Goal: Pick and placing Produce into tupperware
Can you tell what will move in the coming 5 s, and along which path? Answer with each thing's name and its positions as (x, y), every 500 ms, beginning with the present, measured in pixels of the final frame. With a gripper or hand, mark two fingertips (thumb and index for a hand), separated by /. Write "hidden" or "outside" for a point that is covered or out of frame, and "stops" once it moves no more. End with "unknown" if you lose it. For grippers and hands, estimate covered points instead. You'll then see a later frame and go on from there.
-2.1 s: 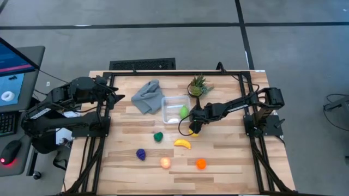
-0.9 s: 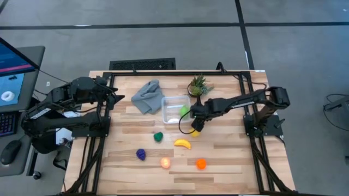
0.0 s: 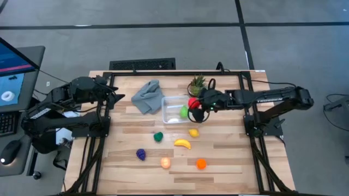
red toy strawberry: (194, 103) (181, 104) (175, 106) (173, 106) (172, 107) (171, 107) (171, 108) (170, 113) (170, 110) stops
robot's right gripper: (188, 110)/(193, 103) (175, 110)/(181, 103) (170, 112)/(175, 106) (169, 112)/(174, 106) (166, 112)/(171, 105) (167, 114)/(172, 106) (168, 115)/(172, 107) (167, 116)/(173, 107) (169, 115)/(174, 106) (181, 114)/(186, 104) (195, 120)/(199, 109)

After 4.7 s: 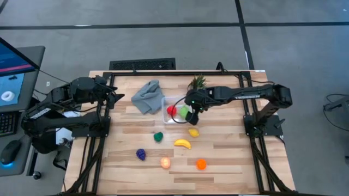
robot's left gripper: (118, 88)/(124, 95) (119, 88)/(125, 95) (122, 89)/(129, 96) (125, 89)/(132, 97) stops
robot's right gripper: (187, 116)/(192, 106) (197, 118)/(202, 107) (206, 124)/(212, 115) (201, 136)/(207, 128) (197, 138)/(202, 129) (193, 137)/(199, 128) stops

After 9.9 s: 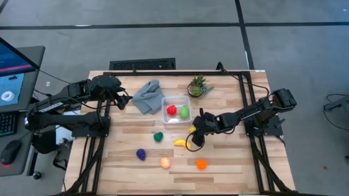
yellow toy lemon: (194, 130) (193, 128) (194, 122) (195, 112) (195, 106) (191, 99) (182, 100) (178, 102) stops
robot's right gripper: (192, 134)/(195, 128) (191, 134)/(194, 127) (193, 124)/(195, 117) (194, 117)/(196, 110) (193, 110)/(196, 104) (190, 101)/(194, 95) (179, 103)/(183, 98) (176, 107)/(180, 102) stops

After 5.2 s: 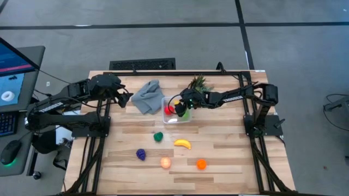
robot's left gripper: (126, 86)/(133, 94) (126, 86)/(133, 94) (127, 87)/(134, 94) (131, 91)/(137, 99) (133, 95)/(138, 103) (134, 95)/(137, 102) (117, 81)/(117, 89) (105, 85)/(105, 95) (104, 86)/(105, 96) (98, 83)/(98, 94) (90, 87)/(89, 102)
robot's right gripper: (175, 105)/(180, 100) (176, 105)/(181, 100) (178, 103)/(183, 97) (179, 109)/(182, 102) (189, 103)/(192, 96) (202, 110)/(203, 100) (216, 107)/(215, 97) (225, 103)/(223, 93) (235, 97)/(233, 87) (245, 96)/(242, 85) (264, 92)/(260, 82)

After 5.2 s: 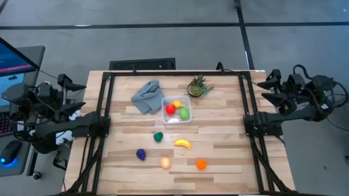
hand on the left: outside outside (304, 52)/(298, 58) outside outside (312, 76)/(306, 75) (317, 43)/(311, 46) outside outside outside outside
robot's left gripper: (88, 86)/(87, 101) (88, 86)/(86, 97) (89, 85)/(86, 96) (89, 86)/(86, 96) (104, 99)/(101, 105) (104, 90)/(101, 99) (112, 98)/(110, 105) (124, 109)/(122, 114) (126, 117)/(124, 121) (128, 129)/(128, 132) (126, 141)/(130, 143)

